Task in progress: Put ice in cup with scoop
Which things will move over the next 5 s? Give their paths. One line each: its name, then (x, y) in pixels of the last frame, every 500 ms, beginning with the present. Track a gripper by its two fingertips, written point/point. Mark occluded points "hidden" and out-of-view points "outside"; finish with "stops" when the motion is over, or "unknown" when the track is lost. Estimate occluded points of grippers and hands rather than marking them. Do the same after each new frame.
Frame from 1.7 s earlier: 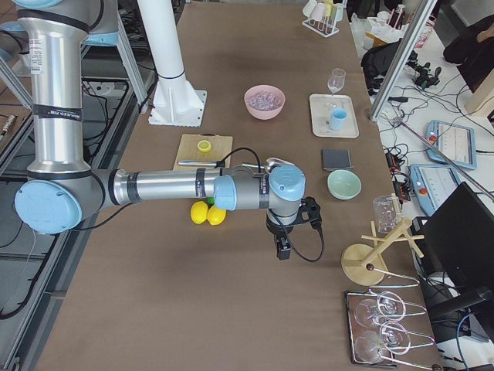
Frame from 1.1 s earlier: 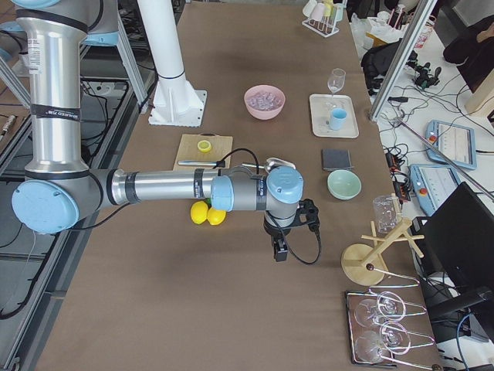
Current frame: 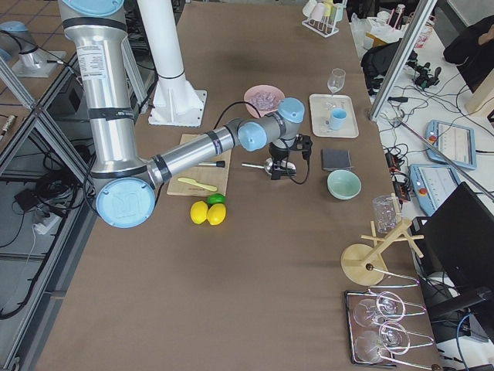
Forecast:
metal scoop: (276, 167) (276, 167) (276, 167) (276, 167) (276, 167) (281, 162) (287, 156) (292, 151) (293, 144) (294, 136) (280, 126)
robot's left gripper: outside/(276, 0) (278, 2)/(276, 8) (276, 16)/(274, 21) (270, 36)/(267, 41) (265, 55)/(259, 58) (269, 66)/(257, 69) (275, 75)/(260, 79) (273, 73)/(257, 77) (270, 81)/(255, 85) (276, 90)/(261, 94) (282, 95)/(266, 100)
robot's right gripper: (273, 160)/(273, 179) (258, 148)/(257, 164) (251, 154)/(250, 169) (251, 160)/(250, 175) (251, 162)/(250, 172) (248, 163)/(247, 167) (250, 155)/(249, 159) (264, 155)/(265, 159) (267, 150)/(268, 154) (267, 144)/(268, 148) (262, 143)/(266, 146)

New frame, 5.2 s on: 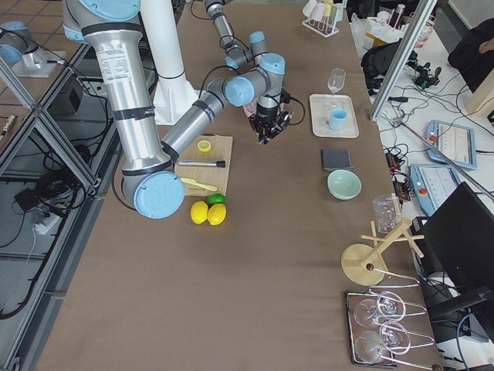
metal scoop: (274, 121) (269, 117) (265, 113) stops
robot's left gripper: (279, 97)/(264, 101) (269, 101)/(253, 103) (268, 103)/(252, 105) stops
robot's right gripper: (261, 140)/(265, 143) (257, 137)/(262, 138) (258, 133)/(263, 134) (259, 133)/(264, 134) (263, 125)/(268, 126) (263, 119)/(268, 120) (263, 115)/(268, 117) (261, 117)/(266, 119) stops

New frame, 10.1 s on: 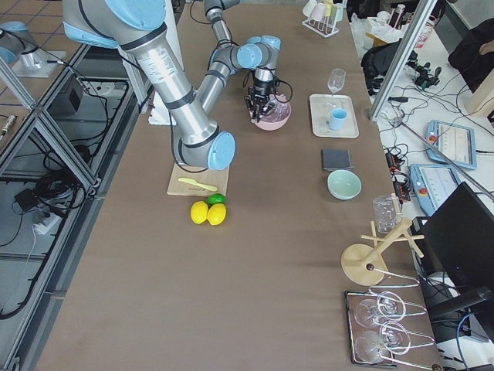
metal scoop: (268, 107) (274, 100) (279, 93) (288, 87) (296, 97) (304, 110) (314, 112) (323, 114) (326, 114) (324, 112) (321, 110)
robot's left gripper: (272, 105)/(257, 108) (272, 105)/(257, 108) (272, 106)/(256, 108) (272, 106)/(256, 108) (272, 106)/(256, 108) (272, 105)/(256, 108) (277, 95)/(262, 97) (286, 76)/(271, 78) (294, 57)/(281, 61) (297, 35)/(290, 40) (293, 14)/(291, 21)
robot's right gripper: (253, 120)/(257, 122) (253, 118)/(257, 120) (260, 113)/(264, 114) (270, 105)/(273, 107) (276, 113)/(279, 115) (284, 128)/(287, 131) (300, 127)/(303, 130) (307, 119)/(310, 122) (306, 116)/(308, 119) (302, 113)/(305, 116) (301, 111)/(304, 114)

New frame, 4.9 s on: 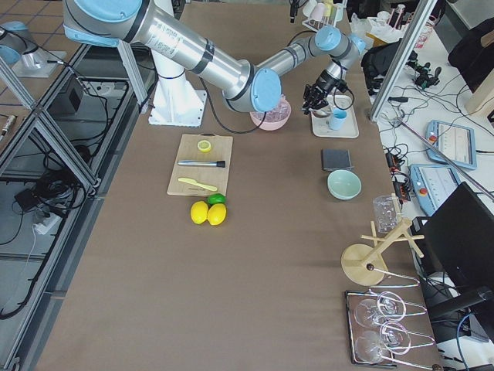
metal scoop: (321, 111) (322, 108) (323, 106) (323, 106) (317, 114) (308, 126) (299, 139) (290, 150) (282, 161) (274, 171) (273, 173)
robot's left gripper: (295, 17)/(291, 23) (286, 3)/(286, 8) outside/(281, 3) outside/(279, 3) outside/(278, 3) stops
robot's right gripper: (301, 111)/(304, 114) (303, 107)/(305, 110) (306, 104)/(308, 107) (306, 105)/(308, 108) (311, 103)/(313, 106) (301, 115)/(303, 118) (270, 140)/(272, 144) (252, 163)/(252, 167) (249, 168)/(249, 172) (246, 170)/(246, 173) (245, 170)/(245, 174)

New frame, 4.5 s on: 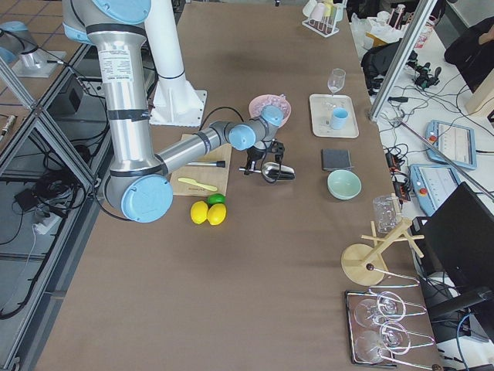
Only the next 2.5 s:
robot's right gripper: (246, 170)/(246, 173) (245, 170)/(245, 174) (247, 165)/(246, 174) (267, 153)/(266, 172) (285, 168)/(291, 188) (287, 203)/(294, 227)

